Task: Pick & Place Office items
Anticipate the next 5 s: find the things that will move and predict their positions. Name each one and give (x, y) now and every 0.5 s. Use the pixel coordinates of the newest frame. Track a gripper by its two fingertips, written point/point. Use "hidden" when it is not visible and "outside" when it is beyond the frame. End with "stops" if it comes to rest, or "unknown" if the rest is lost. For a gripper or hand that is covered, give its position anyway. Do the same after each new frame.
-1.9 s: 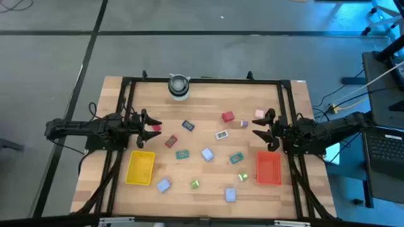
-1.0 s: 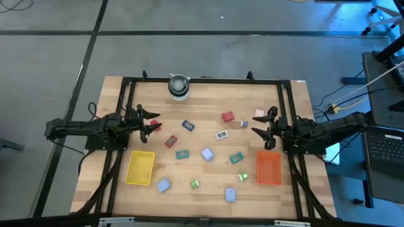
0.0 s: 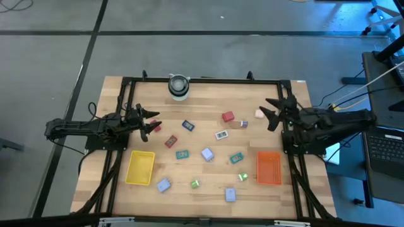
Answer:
pale pink charger plug: (259, 114) (259, 114) (259, 114) (259, 114) hidden hidden hidden hidden hidden (242, 89) (254, 99)
robot's left gripper: (160, 114)/(162, 122) (160, 115)/(162, 123) (161, 116)/(162, 124) (161, 117)/(162, 126) (161, 118)/(162, 127) (161, 119)/(162, 128) (161, 119)/(162, 128) (162, 120)/(162, 128) (162, 120)/(162, 128) (162, 120)/(161, 129) (159, 120)/(157, 129)
robot's right gripper: (260, 107)/(266, 99) (259, 106)/(266, 98) (258, 113)/(266, 103) (256, 122)/(261, 113) (258, 120)/(262, 111) (254, 117)/(258, 108) (255, 117)/(259, 109) (256, 117)/(259, 111) (257, 119)/(260, 114) (237, 100)/(239, 94) (254, 103)/(255, 95)

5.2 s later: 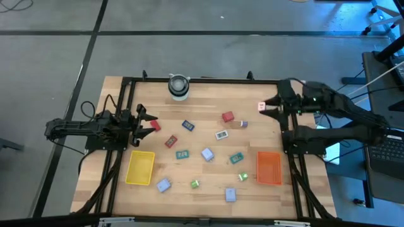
pale pink charger plug: (262, 107) (256, 130) (260, 146) (262, 163) (264, 166) hidden hidden hidden (268, 170) stops
robot's right gripper: (260, 112)/(260, 105) (255, 136)/(254, 128) (261, 152)/(260, 146) (260, 166)/(261, 160) (263, 169)/(266, 163) (264, 172)/(267, 166) (264, 174)/(268, 165) (262, 166)/(266, 158) (236, 142)/(239, 133) (233, 150)/(234, 138) (235, 158)/(233, 147)

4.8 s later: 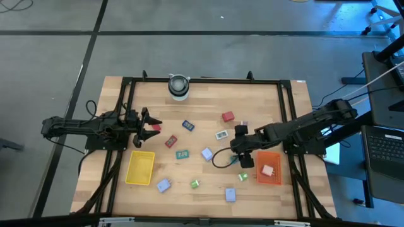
teal eraser: (236, 158) (236, 158) (236, 158) hidden hidden (221, 117) (218, 113) (213, 110) (210, 112) (206, 112) (205, 111)
robot's left gripper: (163, 123)/(161, 132) (163, 124)/(161, 132) (163, 124)/(161, 132) (163, 124)/(161, 132) (163, 122)/(161, 130) (163, 116)/(162, 122) (165, 115)/(164, 120) (180, 109)/(183, 114) (199, 108)/(202, 115) stops
robot's right gripper: (234, 156)/(232, 144) (239, 161)/(237, 149) (240, 162)/(238, 151) (240, 162)/(238, 154) (238, 158)/(236, 152) (223, 127)/(224, 121) (222, 115)/(224, 109) (214, 113)/(216, 107) (212, 116)/(213, 110) (208, 115)/(210, 108) (207, 115)/(208, 109)

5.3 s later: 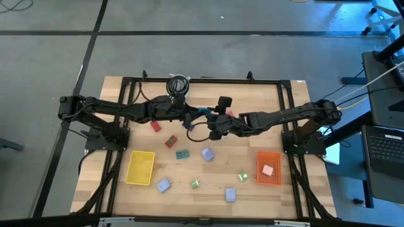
teal eraser: (205, 111) (205, 111) (205, 112) (189, 105) (158, 132) (150, 144) (147, 151) (143, 159) (143, 161) (146, 159) (147, 158)
robot's left gripper: (202, 110)/(204, 113) (202, 111)/(203, 112) (202, 111)/(203, 112) (186, 104)/(186, 106) (151, 136)/(151, 138) (149, 131)/(149, 134) (152, 151)/(151, 155) (143, 157)/(143, 160) (143, 158)/(143, 160) (147, 156)/(147, 159) (146, 154)/(147, 161)
robot's right gripper: (206, 115)/(208, 108) (204, 117)/(207, 108) (203, 120)/(207, 107) (207, 112)/(212, 100) (210, 109)/(217, 99) (239, 109)/(244, 102) (242, 126)/(243, 118) (242, 126)/(243, 118) (241, 125)/(243, 118) (238, 128)/(240, 120) (238, 129)/(240, 121)

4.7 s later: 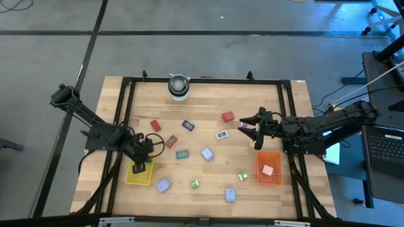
robot's left gripper: (148, 156)/(148, 160) (145, 153)/(146, 161) (157, 125)/(162, 133) (170, 130)/(174, 136) (167, 130)/(171, 136) (167, 134)/(172, 141) (169, 137)/(173, 144) (167, 139)/(172, 146) (167, 139)/(171, 146) (167, 139)/(170, 144) (170, 132)/(172, 137)

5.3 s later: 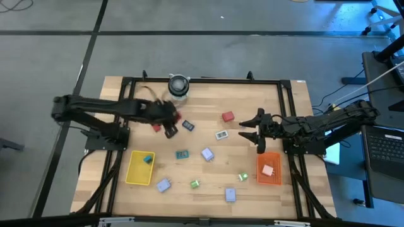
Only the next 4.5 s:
red eraser: (176, 118) (159, 109) (149, 118) (146, 130) (146, 146) (147, 165) hidden hidden hidden hidden
robot's left gripper: (173, 116)/(176, 121) (158, 107)/(160, 113) (149, 116)/(149, 124) (149, 130)/(147, 137) (147, 146)/(145, 151) (145, 164)/(145, 169) (141, 170)/(143, 175) (139, 168)/(140, 174) (141, 163)/(142, 169) (142, 163)/(143, 169)

